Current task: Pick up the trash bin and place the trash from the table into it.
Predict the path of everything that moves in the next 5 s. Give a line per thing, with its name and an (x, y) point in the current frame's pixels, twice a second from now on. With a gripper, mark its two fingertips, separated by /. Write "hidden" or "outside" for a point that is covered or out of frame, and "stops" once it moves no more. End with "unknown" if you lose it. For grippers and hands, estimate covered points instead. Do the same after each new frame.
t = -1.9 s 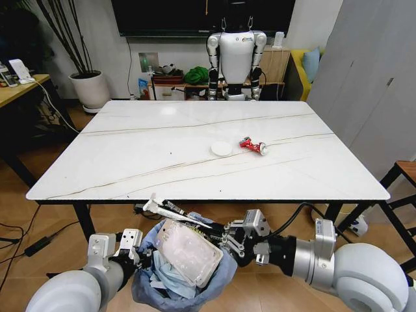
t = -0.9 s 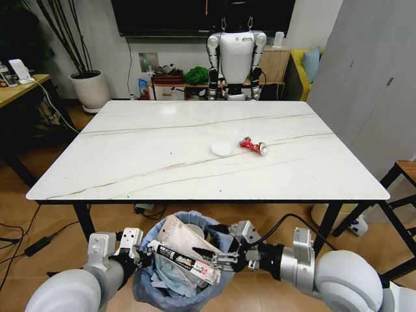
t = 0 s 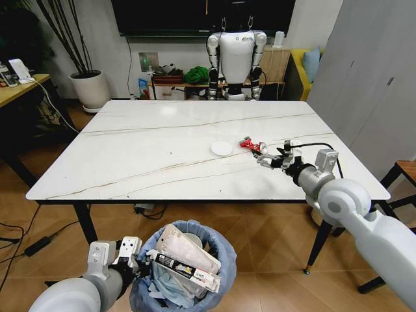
crushed red soda can: (254, 146) (254, 146) (254, 146) (254, 145) (256, 142) (265, 132) (272, 124) stops
robot's right gripper: (274, 150)/(252, 151) (278, 139)/(257, 138) (273, 144)/(252, 142) (271, 147)/(252, 145) (269, 148)/(257, 147) (268, 146)/(265, 146) (274, 142)/(274, 142) (284, 138)/(273, 137) (293, 137)/(272, 134) (288, 122)/(268, 120) (272, 124)/(254, 122)

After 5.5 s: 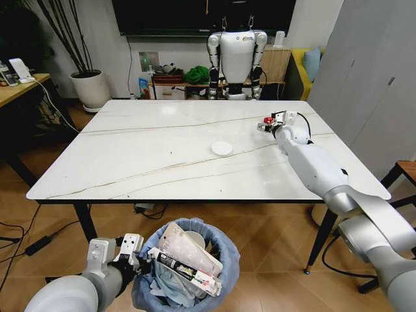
trash bin with blue liner: (186, 267) (187, 265) (188, 263) (187, 263) (186, 263) (187, 263) (188, 263) (183, 265) (181, 262) (184, 260) (185, 259)
black and white toothpaste box: (185, 271) (186, 269) (187, 267) (186, 267) (186, 268) (186, 267) (187, 267) (183, 268) (181, 264) (184, 262) (186, 261)
crushed red soda can: (272, 124) (272, 124) (272, 124) (273, 124) (282, 116) (290, 103) (275, 97) (246, 113) (214, 155) (206, 204) (204, 236)
robot's left gripper: (154, 253)/(154, 253) (154, 251)/(154, 251) (156, 248)/(156, 248) (155, 248)/(155, 248) (154, 249)/(154, 249) (156, 247)/(156, 247) (157, 246)/(157, 246) (150, 251)/(150, 251) (149, 246)/(149, 246) (151, 245)/(152, 245) (153, 243)/(153, 243)
robot's right gripper: (278, 126)/(260, 124) (281, 124)/(262, 122) (284, 125)/(266, 123) (280, 128)/(271, 127) (285, 124)/(275, 123) (301, 107)/(291, 105) (291, 104)/(281, 102) (259, 122)/(248, 123) (233, 164)/(222, 171) (224, 211)/(213, 221) (227, 241)/(214, 257)

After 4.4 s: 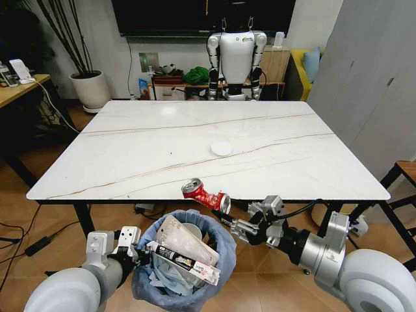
black and white toothpaste box: (184, 263) (185, 260) (188, 263) (187, 267) (187, 269) (187, 271) (188, 273) (187, 272) stops
crushed red soda can: (206, 196) (203, 235) (205, 240) (204, 240) (203, 244) (204, 246) (205, 248) (203, 246) stops
robot's right gripper: (226, 204)/(216, 214) (224, 236)/(213, 249) (244, 232)/(224, 257) (272, 163)/(247, 174) (282, 142)/(258, 144) (279, 136)/(256, 137) (268, 131)/(246, 130) (251, 133)/(230, 133) (244, 141)/(227, 141) (239, 147)/(226, 146) (235, 149)/(227, 148)

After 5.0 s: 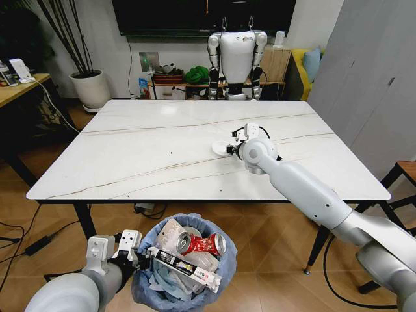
trash bin with blue liner: (185, 263) (184, 263) (183, 263) (182, 262) (182, 261) (181, 260) (183, 259) (185, 259) (187, 259) (192, 258) (197, 256)
black and white toothpaste box: (185, 269) (184, 268) (184, 268) (183, 267) (183, 265) (183, 263) (184, 263) (186, 264) (188, 264) (192, 268) (196, 273)
crushed red soda can: (202, 244) (201, 243) (200, 243) (200, 242) (199, 240) (198, 238) (200, 237) (202, 237) (204, 237) (206, 232) (207, 225)
white plastic cup lid: (222, 148) (223, 151) (228, 145) (220, 136) (214, 157) (209, 186) (204, 206) (200, 221) (195, 236) (192, 241) (190, 239)
robot's left gripper: (152, 248)/(152, 248) (151, 247)/(152, 247) (151, 247)/(151, 247) (151, 247)/(151, 247) (149, 245)/(149, 245) (148, 243)/(148, 243) (149, 243)/(149, 243) (154, 244)/(154, 244) (155, 244)/(155, 244) (160, 241)/(160, 241) (164, 239)/(165, 239)
robot's right gripper: (235, 149)/(227, 148) (233, 150)/(230, 150) (236, 148)/(236, 148) (231, 135)/(231, 135) (219, 145)/(219, 145) (213, 182)/(213, 182) (218, 197)/(218, 198) (208, 219)/(208, 219) (203, 232)/(203, 232) (199, 234)/(199, 235) (201, 223)/(197, 226)

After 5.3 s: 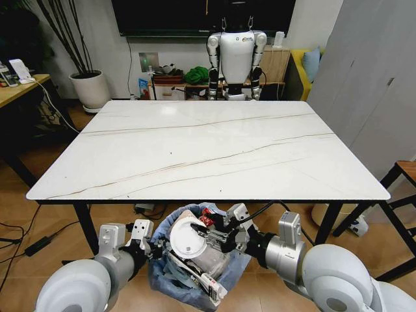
trash bin with blue liner: (200, 255) (197, 257) (196, 260) (194, 262) (192, 263) (188, 264) stops
black and white toothpaste box: (196, 274) (194, 277) (192, 281) (190, 283) (188, 284) (185, 286) stops
crushed red soda can: (205, 220) (194, 231) (189, 238) (188, 240) (186, 242) (182, 244) stops
white plastic cup lid: (188, 238) (191, 240) (193, 253) (192, 256) (190, 258) (186, 260) stops
robot's left gripper: (165, 239)/(165, 239) (163, 241)/(164, 241) (162, 243)/(162, 243) (160, 246)/(160, 246) (158, 248)/(158, 248) (155, 249)/(155, 249) stops
robot's right gripper: (206, 215)/(194, 225) (216, 206)/(192, 224) (218, 204)/(194, 222) (258, 167)/(232, 175) (310, 175)/(281, 177) (322, 184)/(291, 182) (325, 187)/(293, 183) (311, 191)/(280, 190) (306, 196)/(275, 196) stops

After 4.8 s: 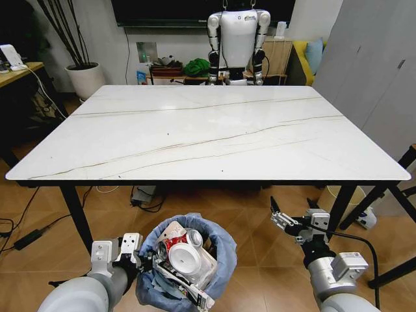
trash bin with blue liner: (187, 263) (187, 263) (187, 263) (186, 262) (184, 262) (184, 261) (184, 261) (183, 261) (182, 261) (181, 261) (176, 261)
black and white toothpaste box: (185, 284) (185, 284) (185, 284) (184, 284) (183, 283) (182, 282) (183, 282) (182, 281) (181, 281) (180, 280) (175, 278)
crushed red soda can: (180, 243) (180, 243) (180, 243) (179, 243) (178, 242) (177, 241) (177, 241) (176, 241) (176, 241) (175, 241) (170, 241)
white plastic cup lid: (185, 259) (185, 258) (185, 258) (184, 258) (183, 257) (183, 256) (183, 256) (182, 256) (181, 255) (180, 255) (175, 254)
robot's right gripper: (305, 198)/(274, 197) (304, 200)/(273, 199) (303, 201)/(273, 201) (300, 204)/(270, 204) stops

